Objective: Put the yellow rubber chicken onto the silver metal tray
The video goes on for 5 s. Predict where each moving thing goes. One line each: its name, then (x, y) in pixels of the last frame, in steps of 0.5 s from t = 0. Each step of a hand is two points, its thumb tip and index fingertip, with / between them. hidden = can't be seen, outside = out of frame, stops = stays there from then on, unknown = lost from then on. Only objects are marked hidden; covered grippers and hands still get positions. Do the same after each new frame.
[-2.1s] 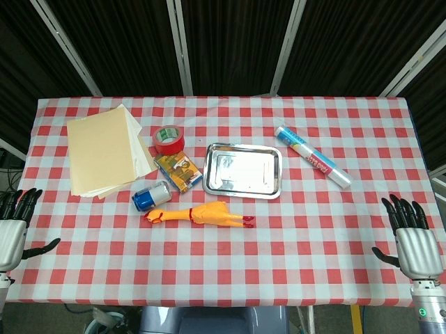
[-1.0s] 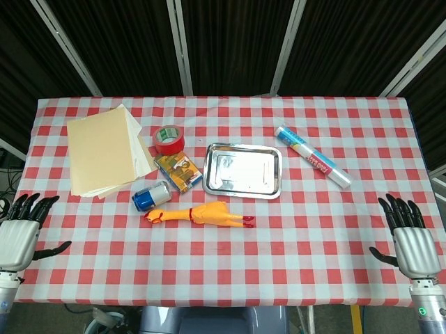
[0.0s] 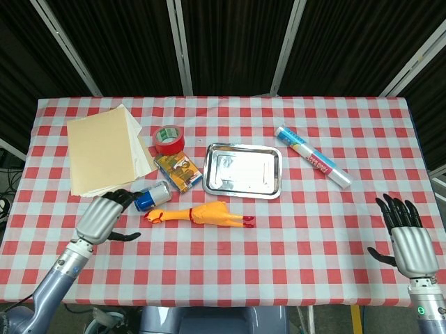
yellow rubber chicken: (203, 215) (203, 215) (203, 215) (203, 215) (204, 214) (206, 209) (217, 204) (235, 207) (248, 205) (261, 212) (266, 214)
left robot hand: (140, 234)/(142, 193) (172, 242)/(180, 205) (181, 235)/(185, 200) (190, 232)/(192, 201) (190, 226)/(189, 207) (192, 220)/(188, 205) (198, 214)/(197, 198) (212, 214)/(216, 196) (226, 212)/(231, 194) (241, 218)/(247, 199) (248, 221)/(254, 202)
right robot hand: (369, 248)/(376, 198) (370, 249)/(378, 199) (371, 249)/(380, 201) (374, 251)/(383, 202) (377, 252)/(387, 202) (372, 250)/(381, 200) (352, 246)/(355, 194) (315, 247)/(309, 193) (291, 244)/(283, 190) (285, 235)/(278, 183) (283, 231)/(277, 187)

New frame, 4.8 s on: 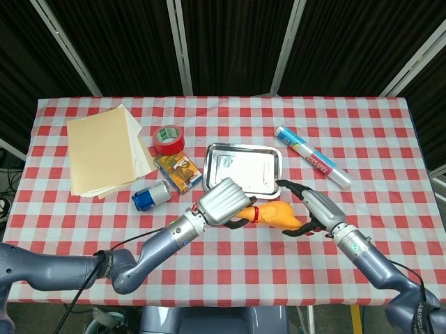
right robot hand: (283, 232)/(277, 182) (283, 230)/(279, 195) (283, 224)/(281, 198) (282, 223)/(281, 197) (286, 219)/(280, 193) (287, 219)/(281, 194) (288, 220)/(283, 195) (291, 228)/(283, 190) (293, 226)/(288, 197) (294, 224)/(290, 197) (294, 225)/(291, 188)

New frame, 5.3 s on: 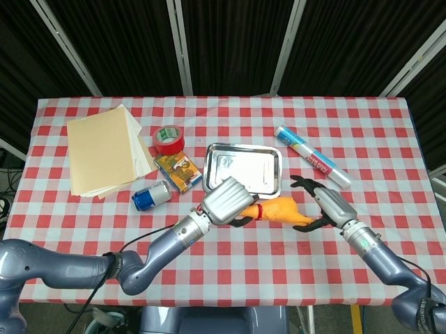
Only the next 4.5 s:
yellow rubber chicken: (270, 210) (265, 205) (240, 182) (231, 166) (241, 164) (249, 171) (248, 176) stops
left robot hand: (252, 218)/(257, 199) (246, 213)/(249, 193) (222, 193)/(220, 175) (216, 178)/(212, 162) (228, 176)/(225, 160) (239, 180)/(238, 150) (230, 178)/(229, 134) (189, 180)/(184, 135) (125, 204)/(114, 160) (95, 225)/(83, 180)
right robot hand: (293, 228)/(291, 177) (305, 223)/(305, 172) (330, 214)/(336, 163) (332, 213)/(340, 163) (336, 213)/(345, 162) (341, 212)/(350, 161) (343, 210)/(354, 159) (349, 208)/(361, 156) (363, 213)/(375, 162) (372, 225)/(385, 175)

